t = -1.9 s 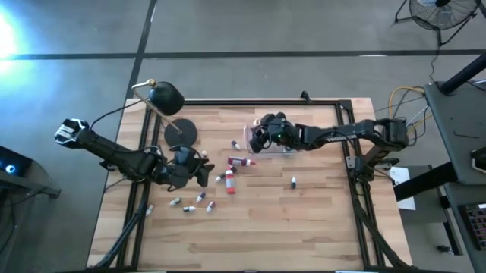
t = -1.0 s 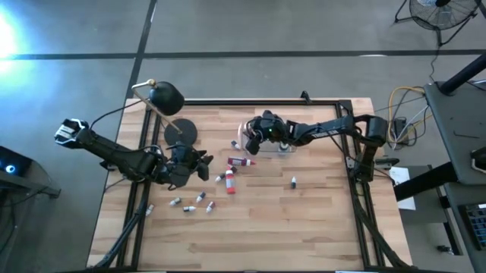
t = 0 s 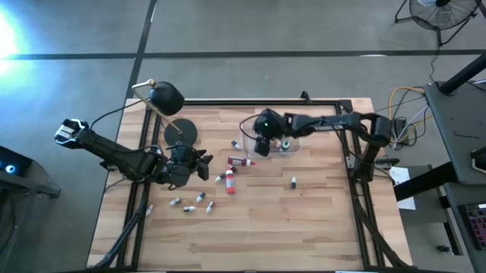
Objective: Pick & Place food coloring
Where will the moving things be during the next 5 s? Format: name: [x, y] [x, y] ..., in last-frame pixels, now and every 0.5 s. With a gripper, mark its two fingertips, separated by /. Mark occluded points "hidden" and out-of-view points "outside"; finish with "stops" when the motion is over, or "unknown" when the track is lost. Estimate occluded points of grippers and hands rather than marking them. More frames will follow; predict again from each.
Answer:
clear plastic container: [271, 139] [271, 139] [271, 139] [272, 139] [273, 139] [270, 139] [262, 139] [254, 138] [247, 122] [242, 107] [250, 104]
large yellow food coloring bottle: [274, 142] [274, 141] [274, 141] [275, 141] [276, 142] [274, 143] [268, 143] [262, 143] [255, 128] hidden hidden
large orange food coloring bottle: hidden hidden [286, 134] [286, 134] [286, 134] [284, 135] [279, 138] [274, 141] [264, 129] [251, 117] [258, 115]
large green food coloring bottle: [285, 146] [285, 146] [285, 146] [285, 147] [286, 147] [284, 148] [277, 150] [270, 152] [260, 136] [254, 132] hidden
small dark bottle with white cap: [235, 145] [235, 145] [235, 145] [235, 145] [235, 145] [234, 145] [232, 144] [229, 144] [213, 149] [204, 151] [204, 151]
robot's left gripper: [206, 151]/[212, 154] [206, 149]/[212, 153] [206, 150]/[212, 153] [206, 150]/[212, 153] [206, 150]/[212, 153] [206, 150]/[212, 153] [206, 150]/[212, 153] [205, 150]/[211, 154] [205, 151]/[211, 154] [206, 152]/[212, 155] [208, 160]/[213, 164]
robot's right gripper: [255, 138]/[258, 131] [260, 142]/[264, 136] [261, 140]/[264, 134] [264, 146]/[265, 139] [261, 140]/[264, 132] [260, 126]/[262, 119] [260, 124]/[260, 116] [252, 123]/[252, 122] [241, 101]/[241, 101] [242, 93]/[242, 93] [256, 87]/[256, 87]

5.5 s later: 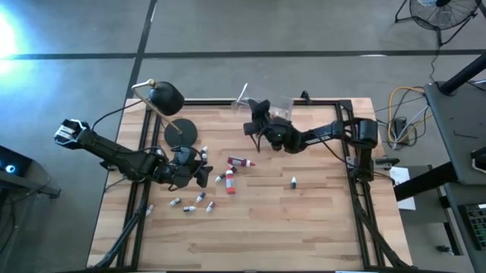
clear plastic container: [264, 105] [274, 111] [279, 115] [281, 127] stops
large yellow food coloring bottle: hidden [268, 174] [267, 174] [267, 176] [267, 178] [267, 178] [267, 178] hidden hidden hidden [317, 199]
large orange food coloring bottle: [278, 116] [254, 144] [253, 146] [250, 146] [243, 147] stops
large green food coloring bottle: hidden [267, 145] [264, 143] [260, 148] [255, 153] stops
robot's right gripper: [247, 102]/[247, 102] [255, 109]/[255, 109] [275, 88]/[275, 88] [290, 104]/[290, 104] [277, 111]/[278, 110] [283, 106]/[290, 100] [278, 183]/[286, 180] [265, 189]/[273, 186] [266, 189]/[273, 186] [289, 197]/[293, 195] [321, 212]/[325, 209]

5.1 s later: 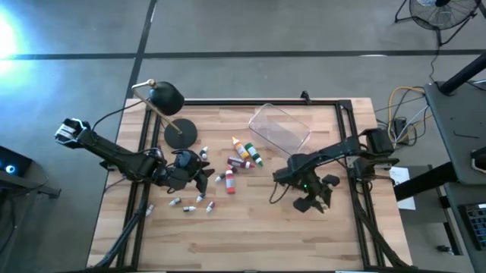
robot's left gripper: [210, 164]/[215, 169] [210, 164]/[215, 169] [210, 164]/[215, 169] [210, 164]/[215, 169] [212, 167]/[217, 172] [227, 170]/[233, 170] [230, 170]/[237, 170] [227, 171]/[233, 171] [228, 168]/[231, 168] [229, 169]/[232, 169] [228, 173]/[233, 173]
robot's right gripper: [324, 214]/[329, 210] [329, 217]/[333, 213] [320, 215]/[325, 208] [319, 202]/[325, 192] [308, 189]/[314, 179] [314, 177]/[321, 169] [320, 175]/[326, 167] [326, 176]/[331, 168] [319, 172]/[324, 164] [317, 167]/[323, 160] [316, 166]/[322, 159]

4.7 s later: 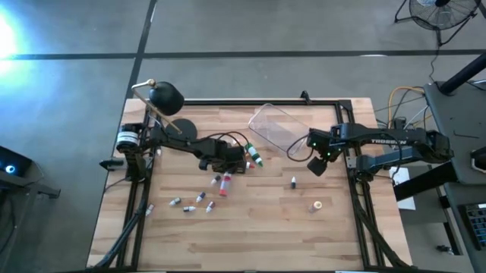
large red food coloring bottle: [226, 183] [225, 186] [223, 187] [224, 187] [224, 187] [224, 185] [226, 172] [220, 154] [215, 141] [217, 142] [218, 147]
robot's left gripper: [228, 170]/[233, 170] [227, 175]/[232, 176] [225, 173]/[231, 174] [223, 177]/[233, 178] [224, 177]/[231, 178] [224, 179]/[229, 180] [227, 151]/[231, 152] [214, 134]/[219, 135] [212, 136]/[217, 136] [215, 137]/[220, 137] [218, 140]/[226, 142]

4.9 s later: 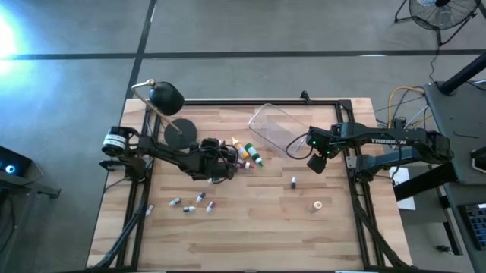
large purple food coloring bottle: [240, 163] [240, 163] [240, 163] [240, 163] hidden hidden hidden [254, 173] [279, 209] [284, 212] [285, 214]
robot's left gripper: [218, 139]/[225, 141] [225, 147]/[233, 151] [212, 154]/[219, 159] [191, 155]/[196, 161] [186, 154]/[190, 159] [184, 149]/[189, 154] stops
robot's right gripper: [315, 161]/[321, 153] [299, 164]/[301, 155] [274, 161]/[276, 151] [254, 172]/[257, 162] [245, 173]/[246, 164] [247, 171]/[249, 162] [246, 170]/[249, 163] [265, 181]/[269, 178] [282, 212]/[287, 209] [285, 217]/[291, 214] [284, 217]/[292, 213]

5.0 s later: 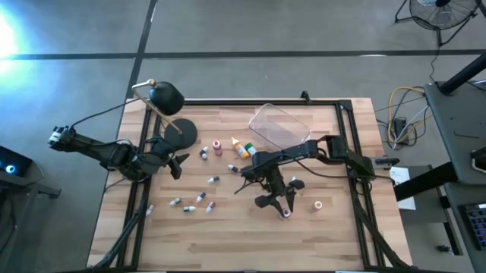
large orange food coloring bottle: [240, 148] [240, 148] [240, 148] [240, 148] [240, 148] [240, 148] [240, 148] [239, 149] [237, 150] [234, 152] [227, 158]
small dark bottle with white cap: [232, 168] [232, 168] [232, 168] hidden [232, 168] [232, 168] [232, 168] [232, 168] [232, 168] [232, 168] [222, 175]
robot's right gripper: [284, 217]/[292, 213] [280, 205]/[287, 200] [241, 167]/[245, 160] [251, 169]/[257, 165] [261, 173]/[265, 169] [260, 168]/[264, 163] [256, 158]/[262, 153] [255, 158]/[260, 154] [250, 158]/[254, 154] [252, 159]/[255, 155] [271, 182]/[275, 181]

